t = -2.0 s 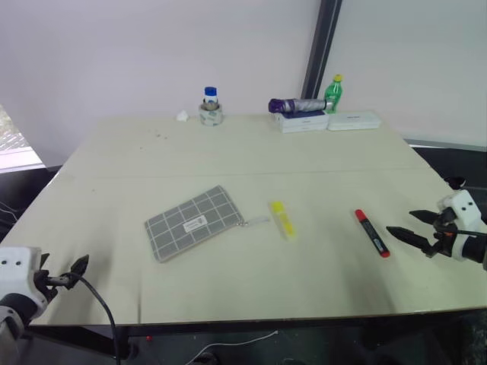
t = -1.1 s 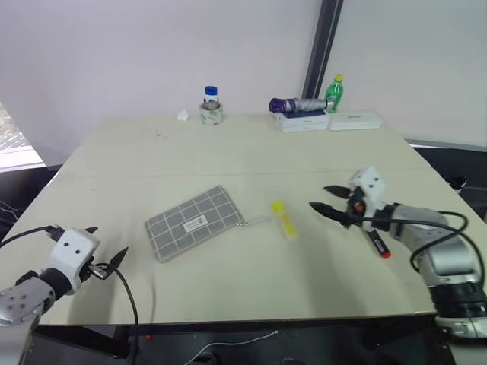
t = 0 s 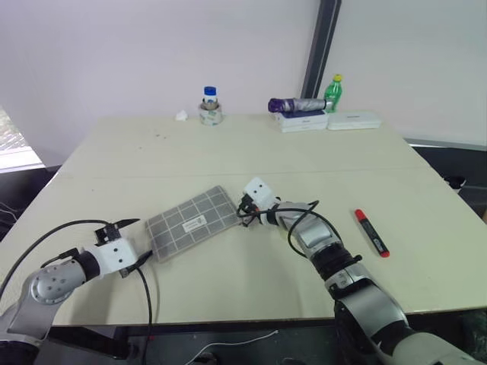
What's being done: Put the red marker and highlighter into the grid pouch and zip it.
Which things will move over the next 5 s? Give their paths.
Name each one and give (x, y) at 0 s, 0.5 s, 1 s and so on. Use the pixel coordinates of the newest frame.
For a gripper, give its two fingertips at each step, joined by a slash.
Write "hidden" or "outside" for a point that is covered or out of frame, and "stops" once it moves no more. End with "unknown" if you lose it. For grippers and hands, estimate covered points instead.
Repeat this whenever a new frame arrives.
grey grid zipper pouch: (194, 224) (193, 224) (191, 226) (201, 219) (222, 202) (226, 201) (226, 199) (226, 198) (227, 198) (237, 200) (235, 194)
left gripper: (140, 219)/(153, 250) (159, 226)/(164, 251) (172, 238)/(172, 252) (188, 235)/(187, 240) (201, 212)/(204, 215) (207, 213)/(210, 216) (208, 212)/(211, 215) (207, 210)/(211, 213) (208, 210)/(212, 212) (215, 205)/(218, 207) (214, 202)/(218, 205)
right gripper: (238, 213)/(241, 208) (237, 215)/(240, 210) (237, 215)/(240, 210) (248, 198)/(253, 187) (260, 185)/(275, 169) (252, 194)/(266, 182) (250, 193)/(263, 182) (255, 194)/(267, 183) (256, 188)/(259, 185) (219, 220)/(222, 217) (211, 229)/(218, 217)

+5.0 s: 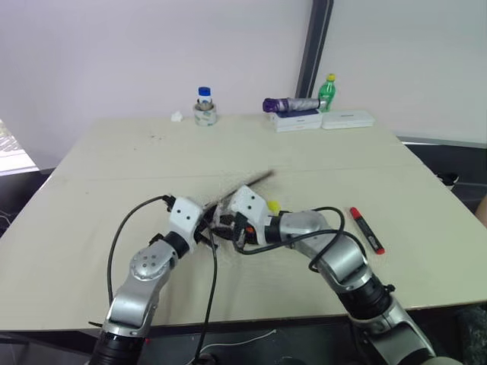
grey grid zipper pouch: (235, 194) (228, 188) (225, 189) (230, 191) (238, 196) (245, 211) (250, 214) (254, 203) (255, 198) (257, 199) (259, 200)
yellow highlighter: (282, 220) hidden (287, 204) (277, 180) (273, 196) (271, 218) (267, 220) (262, 201) (261, 194) (264, 195) (267, 196)
red and black marker: (372, 233) hidden hidden (372, 233) hidden hidden hidden (372, 233) (354, 227) (323, 217) (300, 213)
left gripper: (214, 202)/(218, 205) (209, 199)/(213, 201) (207, 200)/(210, 202) (212, 200)/(216, 202) (220, 206)/(223, 210) (229, 223)/(231, 228) (237, 229)/(239, 234) (236, 214)/(240, 217) (235, 208)/(239, 210) stops
right gripper: (211, 229)/(218, 217) (245, 223)/(253, 209) (276, 217)/(282, 210) (278, 193)/(287, 186) (277, 208)/(285, 200) (276, 227)/(283, 218) (269, 235)/(284, 217) (331, 231)/(351, 214) (347, 235)/(362, 221) (328, 229)/(336, 219) (313, 227)/(318, 218)

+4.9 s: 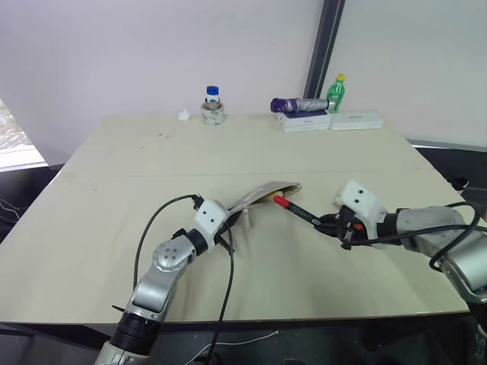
grey grid zipper pouch: (259, 199) (260, 202) (266, 206) (265, 201) (262, 201) (259, 183) (262, 184) (266, 190) (263, 201) (242, 196) (245, 204)
yellow highlighter: (266, 195) (269, 198) (277, 205) (274, 200) hidden hidden hidden hidden hidden hidden hidden
red and black marker: (301, 213) (298, 214) (284, 216) (271, 209) (269, 203) hidden hidden hidden hidden hidden hidden
left gripper: (238, 208)/(242, 211) (241, 212)/(244, 215) (249, 217)/(251, 222) (252, 222)/(253, 227) (249, 211)/(252, 214) (242, 190)/(247, 192) (246, 191)/(251, 193) (250, 195)/(254, 197) (244, 205)/(248, 207) (224, 198)/(229, 200) (200, 200)/(211, 205)
right gripper: (314, 227)/(318, 218) (311, 227)/(316, 218) (295, 224)/(299, 217) (279, 213)/(283, 208) (279, 208)/(287, 180) (262, 213)/(276, 190) (248, 213)/(263, 195) (262, 204)/(268, 199) (311, 177)/(314, 174) (312, 186)/(329, 172) (313, 198)/(332, 182)

